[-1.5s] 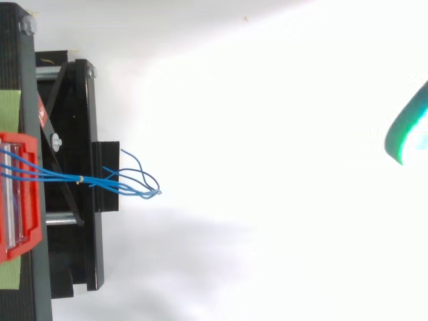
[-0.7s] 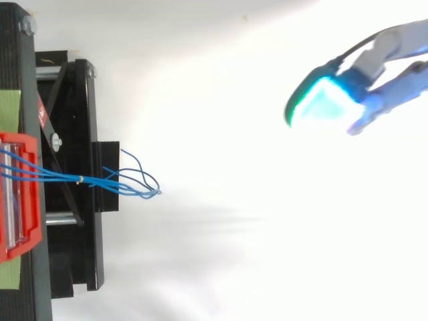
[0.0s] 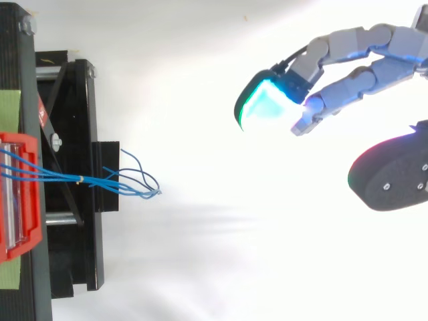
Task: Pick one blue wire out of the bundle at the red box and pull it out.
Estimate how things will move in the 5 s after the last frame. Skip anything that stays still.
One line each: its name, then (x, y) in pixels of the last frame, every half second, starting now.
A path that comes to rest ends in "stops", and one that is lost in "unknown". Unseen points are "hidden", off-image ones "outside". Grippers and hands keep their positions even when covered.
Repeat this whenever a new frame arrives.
robot's hand: (334, 163) (234, 160) (180, 191) (159, 195) (129, 206) (116, 229) (116, 226) (118, 211) (120, 195) (123, 190) (130, 203)

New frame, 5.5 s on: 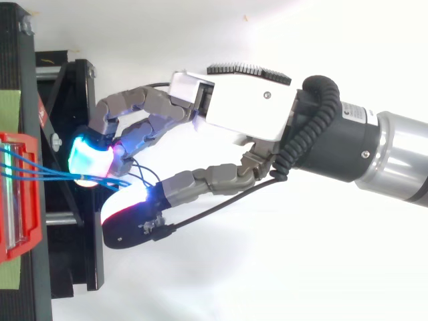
blue wire: (87, 178) (88, 179) (88, 183) (87, 187) (88, 185) (88, 182) (88, 181) (88, 180) (89, 184) (90, 191) (90, 197)
blue wire with tape mark: (90, 179) (90, 181) (90, 184) (89, 188) (90, 186) (90, 183) (90, 182) (90, 180) (90, 186) (91, 193) (91, 200)
blue wire: (87, 181) (88, 182) (88, 185) (87, 190) (88, 188) (89, 185) (89, 184) (89, 182) (89, 188) (90, 195) (90, 202)
robot's hand: (129, 195) (132, 198) (129, 200) (123, 208) (105, 203) (102, 201) (104, 199) (122, 198) (111, 196) (102, 208) (101, 207)

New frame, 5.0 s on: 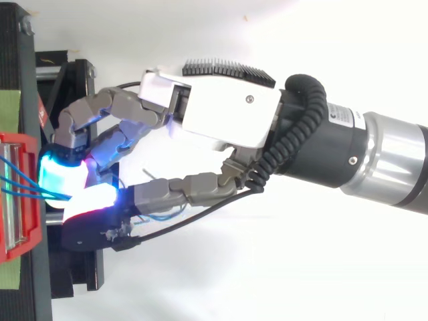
blue wire: (90, 197) (90, 202) (98, 218) (100, 218) (102, 218) (103, 229) (105, 243) (106, 247) (107, 244) (108, 241) (108, 241)
blue wire with tape mark: (91, 200) (91, 205) (98, 226) (100, 227) (102, 230) (103, 242) (105, 257) (105, 261) (106, 259) stops
blue wire: (90, 202) (90, 208) (96, 231) (98, 231) (100, 233) (101, 247) (102, 263) (103, 270) stops
robot's hand: (101, 207) (106, 217) (145, 242) (154, 241) (161, 241) (166, 254) (166, 283) (173, 289) (171, 285) (174, 278) (169, 280)

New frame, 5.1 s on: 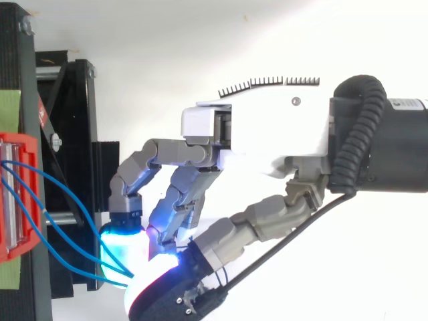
blue wire: (108, 241) (112, 241) (115, 231) (117, 222) (117, 216) (117, 209) (117, 203) (120, 186) (124, 170) (126, 159) (126, 157)
blue wire with tape mark: (107, 257) (111, 258) (112, 249) (114, 241) (114, 235) (115, 230) (115, 225) (118, 206) (122, 187) (116, 179) (97, 186)
blue wire: (104, 270) (108, 271) (110, 262) (111, 254) (111, 252) (111, 250) (111, 248) (115, 239) (118, 231) (113, 223) (95, 218)
robot's hand: (170, 280) (178, 282) (179, 278) (188, 264) (187, 249) (186, 247) (188, 246) (196, 221) (222, 195) (212, 186) (208, 180)

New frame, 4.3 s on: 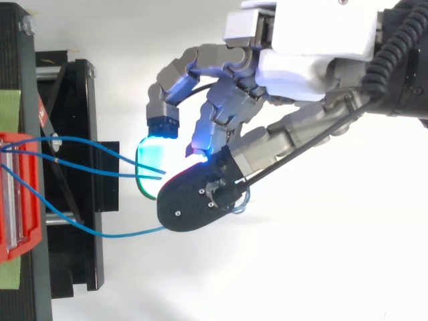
blue wire with tape mark: (124, 176) (105, 183) (86, 190) (67, 197) (79, 199) (84, 200) (85, 204) (84, 202) (85, 201) (84, 203) (84, 204)
blue wire: (120, 225) (102, 220) (84, 215) (66, 210) (75, 212) (81, 212) (82, 216) (81, 213) (82, 211) (81, 215) (81, 215)
robot's hand: (219, 189) (209, 181) (207, 179) (200, 176) (201, 180) (217, 192) (209, 188) (207, 186) (208, 188) stops

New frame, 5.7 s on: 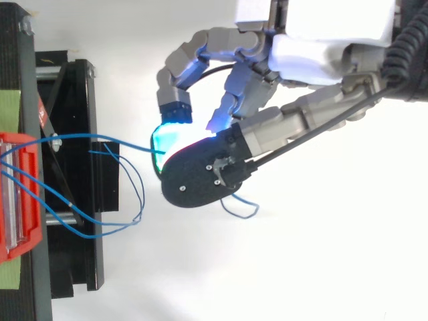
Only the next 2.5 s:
blue wire: (136, 152) (144, 138) stops
robot's hand: (221, 179) (242, 157) (238, 157) stops

